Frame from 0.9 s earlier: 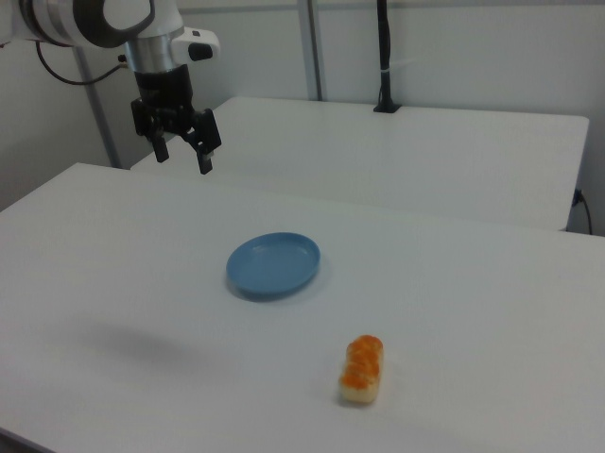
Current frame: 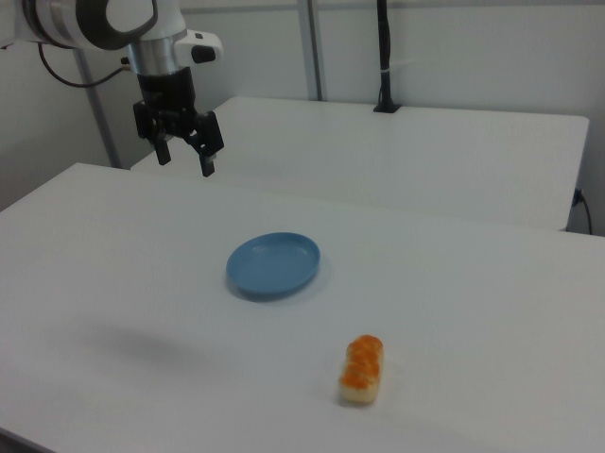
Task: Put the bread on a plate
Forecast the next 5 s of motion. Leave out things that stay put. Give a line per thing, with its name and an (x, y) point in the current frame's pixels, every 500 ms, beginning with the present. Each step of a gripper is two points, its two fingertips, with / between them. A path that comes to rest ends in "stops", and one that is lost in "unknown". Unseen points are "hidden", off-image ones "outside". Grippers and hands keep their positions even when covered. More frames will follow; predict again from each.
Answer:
orange-topped bread roll: (362, 369) (362, 369) (362, 369) (362, 369) (362, 369) (362, 369) (354, 351) (335, 310) (316, 269) (301, 247) (289, 250)
gripper: (209, 174)/(169, 164) (241, 200)/(196, 193) (318, 246)/(269, 240) (365, 324)/(311, 320) (383, 366)/(329, 364) (393, 376)/(341, 377) (384, 380)/(354, 380) (383, 362)/(362, 363) (348, 290)/(329, 290) (296, 241)/(279, 240) (279, 256)/(263, 254)

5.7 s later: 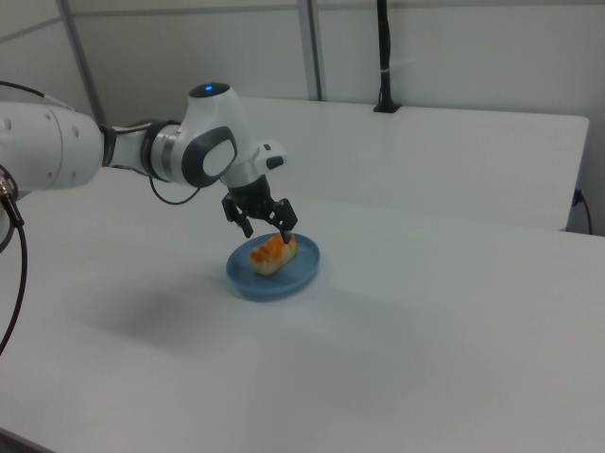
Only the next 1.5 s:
gripper: (288, 243)/(253, 238) (256, 199)/(219, 192) (204, 176)/(166, 170) (189, 170)/(151, 160)

